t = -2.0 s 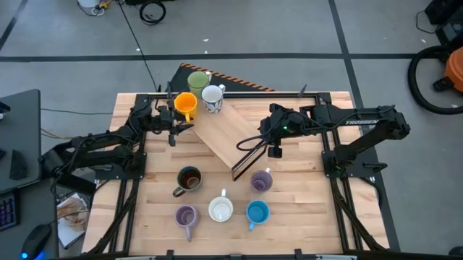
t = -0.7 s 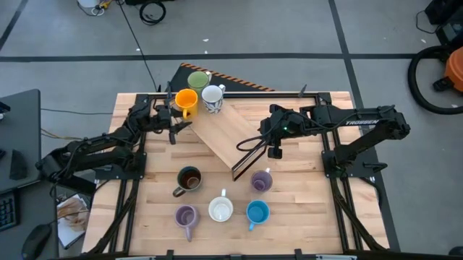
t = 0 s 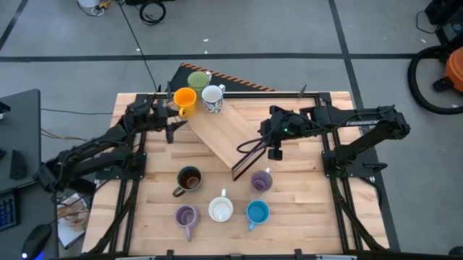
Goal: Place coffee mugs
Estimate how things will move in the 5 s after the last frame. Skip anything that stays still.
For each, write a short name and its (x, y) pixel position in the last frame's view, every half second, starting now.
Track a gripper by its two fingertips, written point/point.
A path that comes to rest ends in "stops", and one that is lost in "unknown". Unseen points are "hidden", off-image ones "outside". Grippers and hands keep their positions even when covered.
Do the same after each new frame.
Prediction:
robot's left gripper: (185, 113)/(187, 121) (181, 108)/(185, 115) (176, 105)/(182, 112) (171, 103)/(178, 109) (170, 101)/(178, 107) (189, 121)/(192, 131) (187, 159)/(187, 167) (178, 174)/(180, 180) (173, 186)/(177, 192) (173, 186)/(179, 192) (175, 184)/(182, 192)

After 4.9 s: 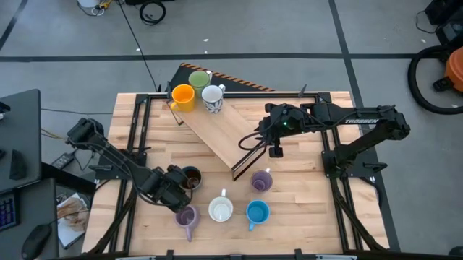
dark gray mug: (189, 180) (189, 178) (188, 171) (187, 163) (188, 149) (189, 136) (190, 124) (194, 116) stops
robot's left gripper: (174, 185)/(181, 193) (177, 184)/(181, 189) (179, 181)/(181, 183) (177, 171)/(179, 173) (176, 162)/(178, 164) (175, 144)/(177, 147) (179, 128)/(180, 131) (182, 122)/(184, 125) (181, 119)/(183, 122) (182, 120)/(184, 123) (181, 112)/(185, 118)

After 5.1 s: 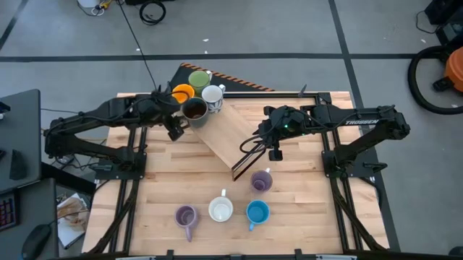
small purple mug: (261, 181) (261, 181) (261, 181) (261, 181) (261, 181) (263, 180) hidden hidden hidden (259, 112) (244, 116)
robot's left gripper: (181, 110)/(185, 117) (191, 131)/(192, 138) (192, 149)/(194, 156) (194, 146)/(195, 154) (194, 146)/(195, 154) (193, 147)/(195, 155) (193, 147)/(195, 155) (193, 147)/(195, 155) (194, 147)/(195, 154) (196, 139)/(198, 148) (199, 130)/(201, 138)
robot's right gripper: (254, 142)/(253, 135) (257, 149)/(255, 142) (263, 173)/(261, 166) (266, 191)/(263, 183) (274, 190)/(269, 183) (271, 188)/(269, 186) (283, 183)/(282, 182) (291, 156)/(291, 155) (284, 127)/(284, 126) (266, 117)/(266, 116) (251, 121)/(251, 121)

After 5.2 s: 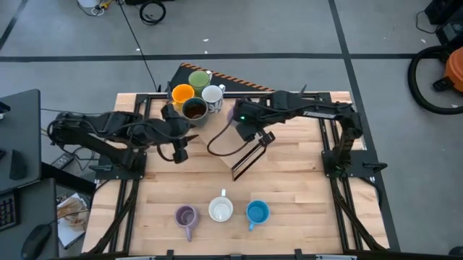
small purple mug: (238, 117) (234, 117) (231, 115) (230, 115) stops
robot's left gripper: (197, 127)/(199, 135) (195, 124)/(198, 132) (195, 124)/(197, 132) (194, 124)/(197, 133) (194, 124)/(197, 133) (194, 125)/(197, 133) (194, 134)/(195, 142) (186, 178)/(186, 185) (195, 202)/(195, 209) (195, 212)/(197, 218) (192, 222)/(198, 226)
robot's right gripper: (247, 125)/(247, 124) (242, 125)/(241, 124) (240, 124)/(239, 123) (239, 123)/(237, 119) (239, 120)/(235, 113) (240, 118)/(237, 110) (248, 118)/(246, 109) (267, 135)/(266, 126) (276, 135)/(277, 125) (280, 128)/(283, 120) (280, 123)/(284, 115)

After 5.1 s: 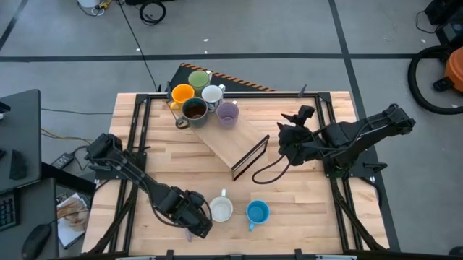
robot's left gripper: (190, 224)/(196, 228) (188, 218)/(194, 222) (187, 220)/(190, 223) (181, 227)/(180, 230) (179, 225)/(179, 232) (182, 217)/(187, 223) (183, 207)/(190, 212) (187, 208)/(194, 212) (188, 211)/(193, 215) (185, 208)/(186, 209) (182, 186)/(183, 187)
robot's right gripper: (279, 122)/(283, 114) (272, 122)/(275, 114) (271, 125)/(274, 116) (271, 125)/(274, 117) (270, 126)/(273, 118) (269, 127)/(272, 119) stops

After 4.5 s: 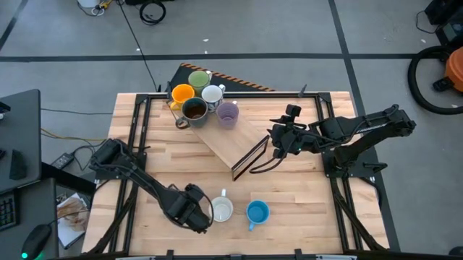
lavender mug with large handle: hidden hidden (186, 155) (201, 136) (204, 133) (206, 132) stops
robot's left gripper: (185, 208)/(186, 209) (182, 186)/(183, 187) (197, 162)/(198, 163) (211, 146)/(211, 147) (212, 139)/(212, 140) (214, 138)/(215, 140) (214, 136)/(216, 141) (213, 134)/(217, 140) (215, 135)/(219, 138) stops

